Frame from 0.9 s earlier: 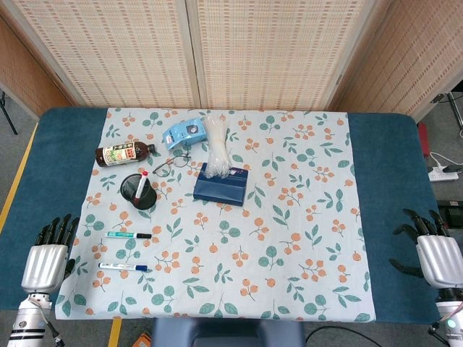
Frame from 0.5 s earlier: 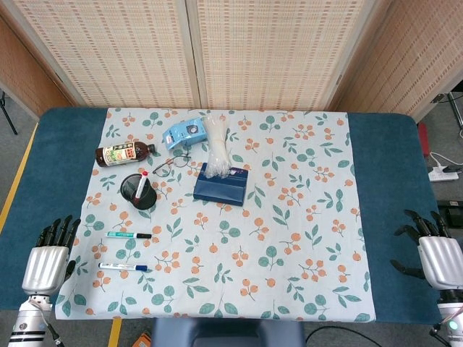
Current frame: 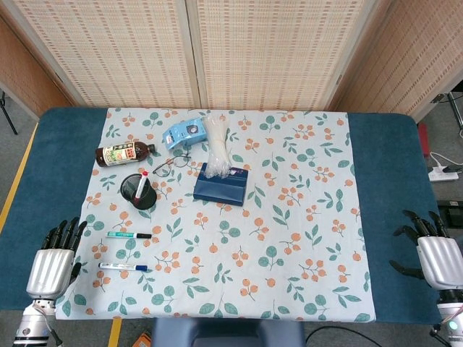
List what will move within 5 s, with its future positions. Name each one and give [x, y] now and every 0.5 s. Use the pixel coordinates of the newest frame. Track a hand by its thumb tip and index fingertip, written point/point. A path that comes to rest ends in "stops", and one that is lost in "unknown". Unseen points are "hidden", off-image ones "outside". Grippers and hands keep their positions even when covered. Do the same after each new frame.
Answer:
white marker with blue cap: [123, 267] [123, 267] [123, 267] [123, 267] [122, 269] [121, 272] [119, 270] [114, 241] [118, 194] [132, 185] [137, 191]
left robot hand: [79, 264]/[85, 222] [103, 275]/[114, 245] [122, 281]/[133, 255] [132, 281]/[141, 258] [138, 275]/[143, 260] [138, 275]/[142, 261] [135, 273]/[139, 259] [127, 249]/[130, 236] [127, 204]/[128, 195] [139, 191]/[142, 181] [141, 201]/[149, 179]
right robot hand: [390, 262]/[394, 234] [391, 262]/[395, 234] [391, 261]/[395, 234] [391, 260]/[396, 234] [393, 260]/[397, 234] [394, 260]/[398, 235] [394, 259]/[399, 236] [396, 258]/[401, 236] [400, 257]/[406, 235] stops

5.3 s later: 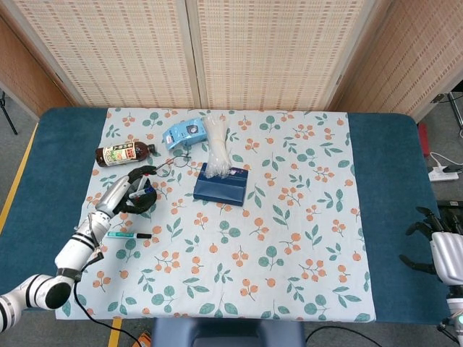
green marker with black cap: [129, 235] [129, 235] [129, 235] [129, 235] [127, 235] [121, 234] [112, 209] [120, 192] [135, 180] [143, 188] [143, 189]
left robot hand: [143, 209]/[156, 172] [119, 238]/[125, 215] [142, 251]/[151, 233] [146, 237]/[151, 220] [141, 238]/[145, 225] [134, 238]/[136, 228] [123, 216]/[124, 207] [130, 198]/[132, 190] [143, 184]/[148, 174] [150, 200]/[165, 168] [89, 212]/[98, 183]

